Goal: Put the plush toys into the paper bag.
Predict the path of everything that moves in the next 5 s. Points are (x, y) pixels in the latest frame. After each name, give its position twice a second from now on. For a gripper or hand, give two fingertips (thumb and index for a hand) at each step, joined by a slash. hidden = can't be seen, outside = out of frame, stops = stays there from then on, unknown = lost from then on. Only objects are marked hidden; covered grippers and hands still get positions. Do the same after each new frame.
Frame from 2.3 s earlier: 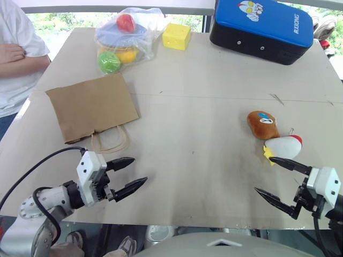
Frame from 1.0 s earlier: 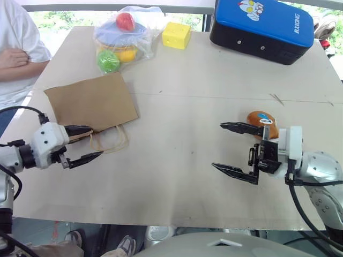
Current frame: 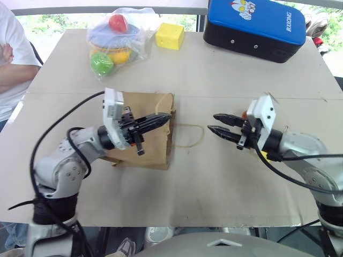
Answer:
brown paper bag: (138, 130) (140, 127) (140, 122) (143, 112) (146, 105) (150, 107) (157, 107) (158, 106) (156, 105) (152, 104) (148, 104)
brown plush toy: (257, 124) (257, 124) (254, 123) (251, 122) (253, 122) (254, 122) (257, 123) (256, 124) (231, 117) (201, 109) (172, 105)
left gripper: (171, 115)/(171, 116) (173, 105)/(174, 107) (168, 89)/(169, 91) (152, 76)/(152, 77) (139, 81)/(139, 83) (146, 88)/(146, 90) (153, 89)/(154, 91) (155, 81)/(156, 83) (156, 78)/(157, 80) (157, 76)/(158, 78) (159, 74)/(159, 75)
right gripper: (213, 116)/(207, 126) (170, 130)/(169, 134) (141, 135)/(140, 138) (142, 129)/(141, 132) (154, 119)/(151, 125) (187, 95)/(176, 111) (242, 86)/(223, 103) (255, 112)/(249, 120) (233, 110)/(231, 118) (202, 102)/(203, 111) (172, 96)/(176, 106)
human hand: (5, 44)/(12, 49) (5, 44)/(12, 48) (5, 43)/(12, 47) outside (0, 46)/(5, 51) outside (0, 43)/(6, 48) stops

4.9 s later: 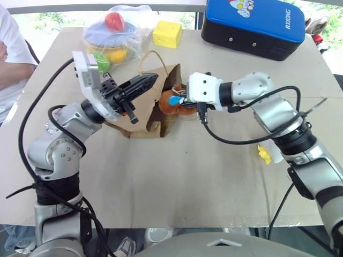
brown paper bag: (148, 103) (151, 105) (156, 108) (157, 109) (155, 110) (155, 110) (145, 116) (135, 128) (134, 137) stops
brown plush toy: (176, 103) (168, 110) (169, 113) (171, 115) (169, 115) (170, 115) hidden hidden hidden hidden hidden
white plush chicken: (275, 148) (277, 148) (279, 149) (280, 147) (272, 134) (232, 110) (182, 106) (156, 117) (151, 123) stops
left gripper: (158, 74)/(158, 76) (160, 73)/(161, 74) (160, 73)/(161, 74) (163, 75)/(164, 77) (165, 74)/(166, 76) (165, 74)/(165, 75) (166, 77)/(167, 79) (162, 86)/(163, 88) (153, 95)/(154, 97) (149, 101)/(150, 102) (148, 100)/(149, 102)
right gripper: (177, 95)/(180, 105) (176, 89)/(177, 106) (192, 77)/(188, 104) (274, 115)/(265, 130) (280, 136)/(275, 142) (241, 111)/(239, 118) (184, 103)/(184, 111) (158, 111)/(160, 124) (174, 110)/(173, 129) (186, 110)/(181, 120) (189, 113)/(184, 118)

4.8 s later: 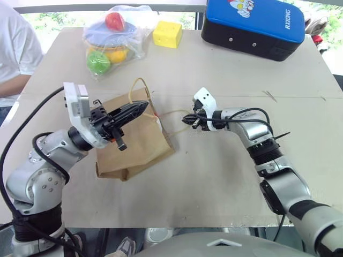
brown paper bag: (133, 137) (132, 137) (133, 135) (162, 109) (165, 108) (164, 109) (165, 108) (168, 105) stops
brown plush toy: hidden hidden hidden hidden hidden hidden hidden hidden (176, 109) (172, 109) (168, 109)
white plush chicken: (151, 125) (151, 124) (151, 123) (171, 99) (182, 100) (179, 100) (178, 100) (180, 98) (185, 97) (180, 97) (175, 96)
left gripper: (148, 102)/(149, 103) (147, 97)/(148, 99) (147, 94)/(148, 96) (136, 65)/(138, 66) (138, 71)/(140, 73) (137, 81)/(139, 83) (137, 79)/(139, 81) (138, 66)/(139, 68) (140, 56)/(141, 58) (115, 88)/(122, 100) (146, 114)/(158, 132)
right gripper: (184, 118)/(182, 120) (198, 106)/(188, 114) (182, 117)/(180, 119) (202, 58)/(199, 61) (211, 63)/(206, 67) (212, 79)/(205, 83) (201, 72)/(198, 75) (197, 73)/(195, 77) (198, 86)/(196, 92) (220, 102)/(216, 114) (176, 119)/(175, 123)

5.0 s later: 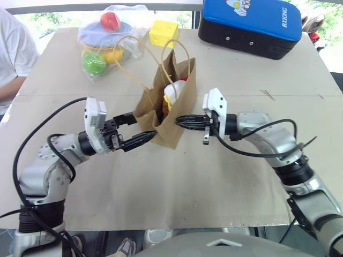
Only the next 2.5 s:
brown paper bag: (168, 103) (167, 101) (166, 100) (168, 99) (179, 96) (175, 117)
white plush chicken: (175, 96) (170, 95) (166, 94) (163, 92) (181, 89) (180, 109)
left gripper: (146, 114)/(158, 132) (148, 111)/(159, 124) (150, 108)/(161, 117) (150, 103)/(159, 107) (156, 97)/(163, 104) (156, 114)/(161, 125)
right gripper: (176, 119)/(175, 123) (176, 123)/(175, 127) (177, 127)/(175, 131) (184, 132)/(183, 135) (224, 123)/(214, 150) (234, 123)/(223, 152)

